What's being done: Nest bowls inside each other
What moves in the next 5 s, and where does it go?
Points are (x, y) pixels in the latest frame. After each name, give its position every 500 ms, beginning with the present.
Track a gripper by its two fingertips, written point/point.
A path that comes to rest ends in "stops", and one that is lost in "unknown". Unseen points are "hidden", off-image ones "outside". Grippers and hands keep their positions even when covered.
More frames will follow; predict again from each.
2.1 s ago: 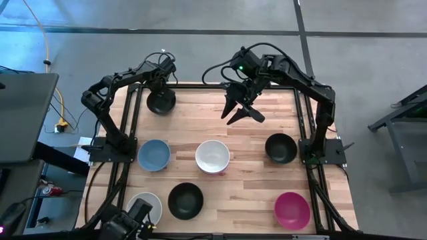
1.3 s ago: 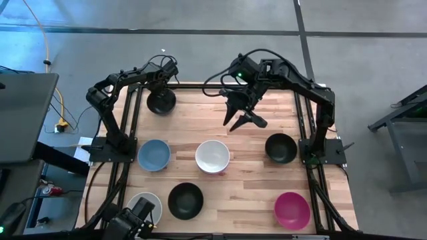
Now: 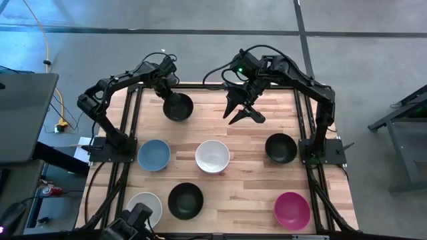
black bowl: (178, 107) (181, 109) (195, 110) (201, 123) (207, 137) (213, 150) stops
robot's left gripper: (169, 98)/(169, 98) (174, 99)/(174, 99) (190, 98)/(190, 98) (203, 112)/(203, 112) (210, 129)/(210, 129) (213, 134)/(213, 134) (213, 139)/(213, 139) (214, 139)/(214, 139) (214, 134)/(214, 141) (212, 122)/(212, 130) (186, 113)/(186, 120)
robot's right gripper: (229, 123)/(225, 118) (242, 103)/(238, 97) (267, 90)/(264, 83) (271, 90)/(268, 83) (272, 93)/(270, 86) (273, 93)/(270, 86) (273, 94)/(270, 87) (273, 94)/(270, 87) (273, 95)/(270, 88) (273, 95)/(270, 88) (263, 103)/(263, 99)

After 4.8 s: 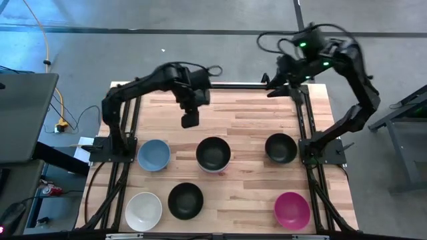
blue bowl: (154, 155) (154, 155) (154, 155) (154, 155) (157, 155) (161, 151) (173, 142) (192, 139) (208, 144) (213, 148) (213, 151)
robot's left gripper: (197, 112)/(197, 120) (166, 129)/(165, 134) (159, 135)/(159, 140) (160, 137)/(159, 142) (161, 139)/(160, 142) (161, 139)/(161, 139) (170, 123)/(170, 123) (195, 122)/(195, 123) (214, 129)/(214, 129) (216, 134)/(216, 134) (217, 135)/(217, 135)
robot's right gripper: (267, 96)/(265, 90) (258, 113)/(257, 109) (251, 104)/(250, 98) (256, 108)/(253, 102) (257, 114)/(254, 108) (257, 114)/(254, 108) (257, 112)/(255, 106) (261, 111)/(259, 105) stops

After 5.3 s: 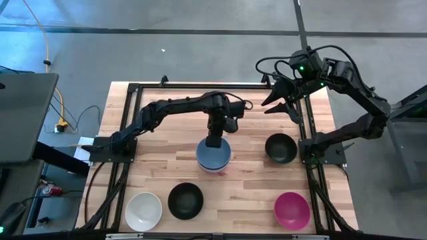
robot's left gripper: (216, 137)/(216, 137) (216, 136)/(216, 140) (213, 119)/(211, 129) (190, 106)/(187, 116) (179, 106)/(175, 115) (182, 106)/(179, 116) (182, 106)/(179, 116) (185, 104)/(182, 114) stops
robot's right gripper: (264, 113)/(262, 106) (264, 113)/(262, 106) (265, 109)/(264, 103) (270, 108)/(273, 104) (266, 119)/(266, 114) (273, 107)/(276, 103) (289, 132)/(291, 128) (289, 136)/(291, 131) (283, 135)/(286, 131) (282, 136)/(284, 132) (282, 133)/(282, 133)

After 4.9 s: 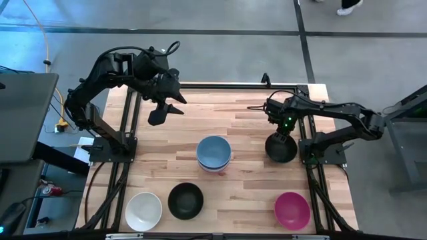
black bowl: (281, 148) (274, 143) (269, 139) (263, 135) (256, 131) (239, 130) (219, 140) (216, 145) (213, 149) stops
robot's left gripper: (186, 105)/(183, 114) (186, 106)/(183, 116) (181, 107)/(179, 116) (177, 105)/(175, 114) (170, 108)/(167, 117) (159, 104)/(158, 113) (149, 105)/(149, 114) (148, 106)/(148, 116) (148, 107)/(148, 116) stops
robot's right gripper: (282, 134)/(283, 133) (282, 132)/(282, 132) (281, 132)/(281, 132) (273, 123)/(273, 123) (270, 120)/(270, 120) (251, 117)/(251, 117) (227, 130)/(227, 130) (223, 131)/(223, 131) (222, 134)/(222, 134) (222, 137)/(222, 137) (222, 137)/(222, 137)

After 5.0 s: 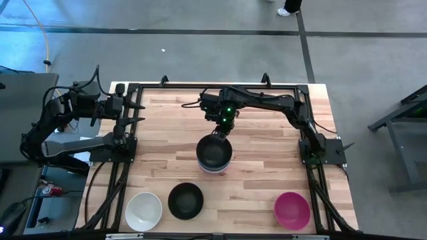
robot's left gripper: (146, 109)/(145, 118) (145, 110)/(145, 119) (144, 114)/(143, 123) (145, 127)/(144, 135) (152, 133)/(150, 141) (149, 132)/(147, 140) (152, 125)/(150, 133) (152, 123)/(150, 131) stops
robot's right gripper: (222, 137)/(222, 137) (220, 139)/(221, 137) (221, 135)/(223, 131) (224, 134)/(222, 128) (263, 139)/(257, 132) (275, 150)/(272, 144) (287, 177)/(288, 173) (292, 195)/(292, 190) (295, 197)/(295, 191) (291, 195)/(291, 189) (291, 195)/(291, 190)

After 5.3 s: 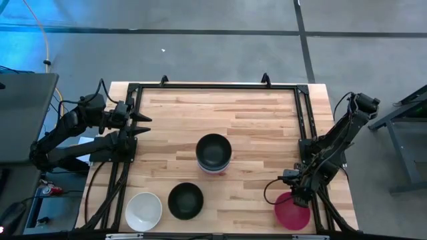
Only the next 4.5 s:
pink bowl: (292, 211) (288, 207) (283, 203) (271, 192) (255, 175) (243, 161) (232, 147) (224, 147) (217, 147) (213, 147)
robot's right gripper: (291, 195)/(291, 190) (291, 196)/(291, 191) (290, 190)/(290, 190) (273, 178)/(273, 178) (264, 164)/(264, 164) (260, 148)/(260, 148) (241, 132)/(241, 132) (228, 131)/(228, 131) (222, 129)/(222, 129) (221, 133)/(221, 133)

